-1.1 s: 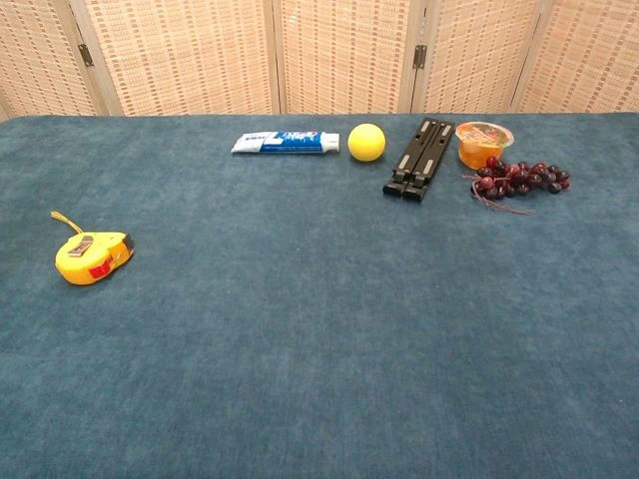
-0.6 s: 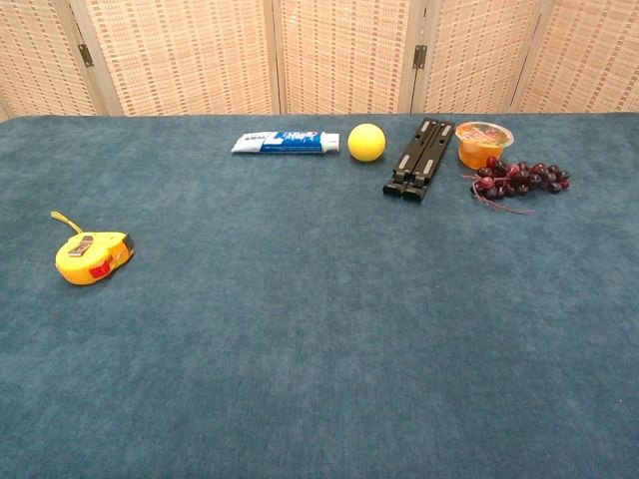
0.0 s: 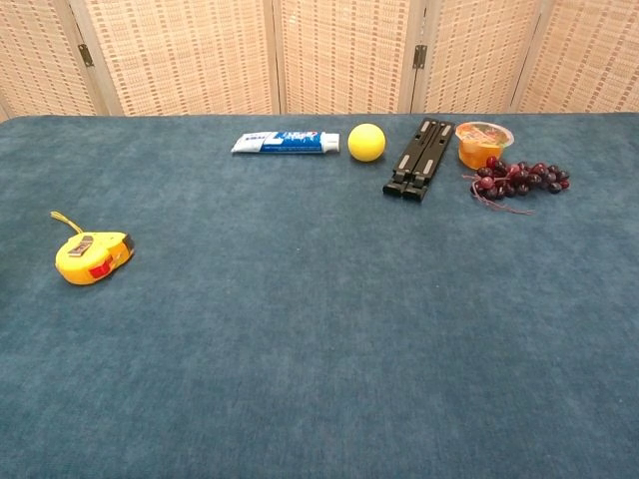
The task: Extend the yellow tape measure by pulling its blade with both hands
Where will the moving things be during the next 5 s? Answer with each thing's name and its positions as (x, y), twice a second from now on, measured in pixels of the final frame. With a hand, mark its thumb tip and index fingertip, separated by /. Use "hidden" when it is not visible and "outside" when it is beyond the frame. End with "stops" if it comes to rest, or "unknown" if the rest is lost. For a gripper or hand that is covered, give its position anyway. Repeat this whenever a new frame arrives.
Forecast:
yellow tape measure: (93, 256) (93, 256) (93, 256) (93, 256) (93, 256) (94, 254) (116, 220) (154, 166) (204, 119) (251, 111) (272, 115)
left robot hand: outside (25, 262)/(78, 170) (67, 289)/(112, 210) (76, 286)/(114, 224) (76, 282)/(107, 230) (80, 278)/(104, 231) (102, 247)/(123, 196) (138, 197)/(161, 139) (184, 152)/(212, 86) (231, 145)/(256, 77) (256, 151)/(277, 82)
right robot hand: outside outside outside outside outside outside outside outside (475, 107)/(449, 66) (374, 87)/(361, 59) (328, 108)/(320, 82)

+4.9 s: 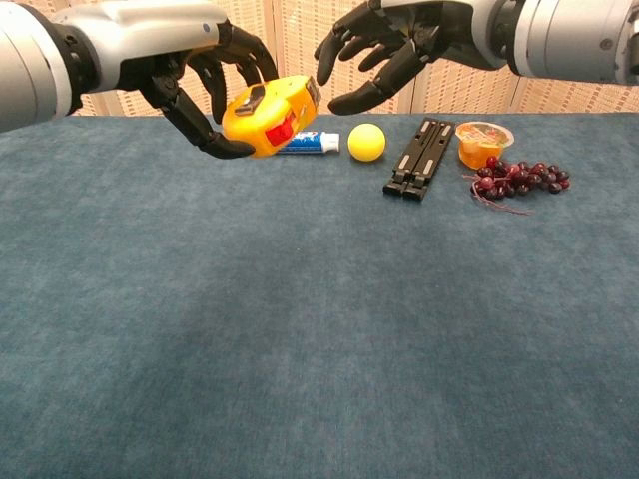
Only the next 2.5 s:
yellow tape measure: (271, 115) (280, 115) (276, 118) (266, 121) (254, 126) (223, 142)
left robot hand: (254, 151)/(275, 82) (266, 151)/(286, 82) (259, 153)/(282, 85) (248, 156)/(270, 90) (233, 161)/(253, 97) (196, 179)/(215, 120)
right robot hand: (330, 107)/(321, 83) (318, 114)/(313, 80) (318, 119)/(318, 88) (323, 116)/(331, 95) (326, 105)/(338, 90) (383, 71)/(393, 57)

